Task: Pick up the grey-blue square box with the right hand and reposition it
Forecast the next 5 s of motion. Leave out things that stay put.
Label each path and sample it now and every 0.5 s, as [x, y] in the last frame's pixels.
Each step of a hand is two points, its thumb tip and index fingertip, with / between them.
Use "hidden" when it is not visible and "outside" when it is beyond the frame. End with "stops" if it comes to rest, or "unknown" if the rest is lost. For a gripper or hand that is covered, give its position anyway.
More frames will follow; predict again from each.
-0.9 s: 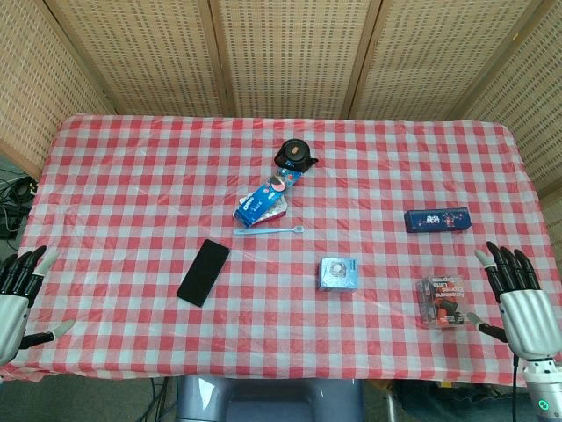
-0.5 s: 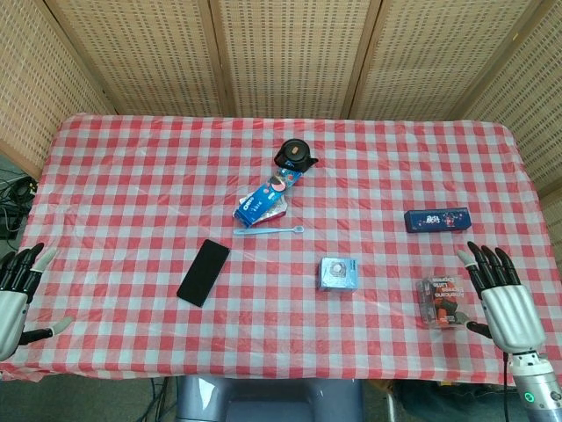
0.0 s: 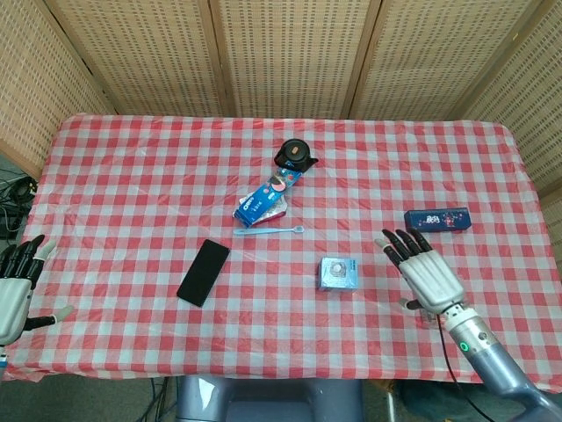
grey-blue square box: [338, 274] [338, 274] [338, 274] [336, 272] [319, 265] [295, 257] [309, 260] [328, 261] [338, 262] stops
left robot hand: [73, 308]/[55, 241] [71, 298]/[54, 233] [69, 296]/[51, 231] stops
right robot hand: [400, 301]/[376, 240] [355, 291]/[329, 238] [340, 289]/[318, 247] [329, 287]/[309, 252] [322, 283]/[300, 248] [306, 278]/[291, 236] [315, 280]/[307, 240] [330, 281]/[322, 229] [337, 283]/[316, 228] [333, 281]/[310, 232] [330, 277]/[309, 234]

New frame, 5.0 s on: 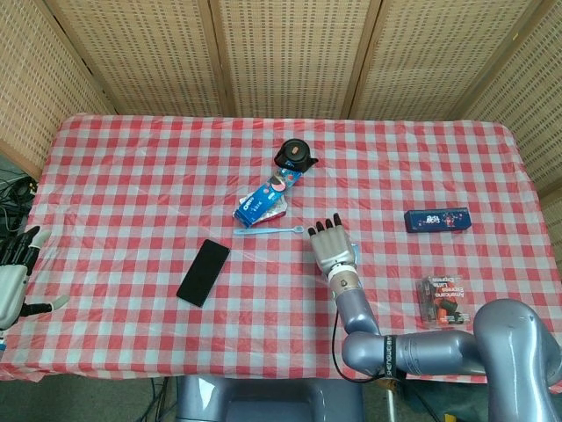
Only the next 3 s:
grey-blue square box: [339, 263] [337, 261] [320, 255] [311, 264] [309, 267] [314, 268] [322, 269]
right robot hand: [330, 277]/[309, 234] [330, 275]/[311, 236] [315, 272]/[307, 241] [308, 279]/[306, 250] [308, 282]/[302, 242] [319, 284]/[308, 231] [333, 285]/[320, 227]

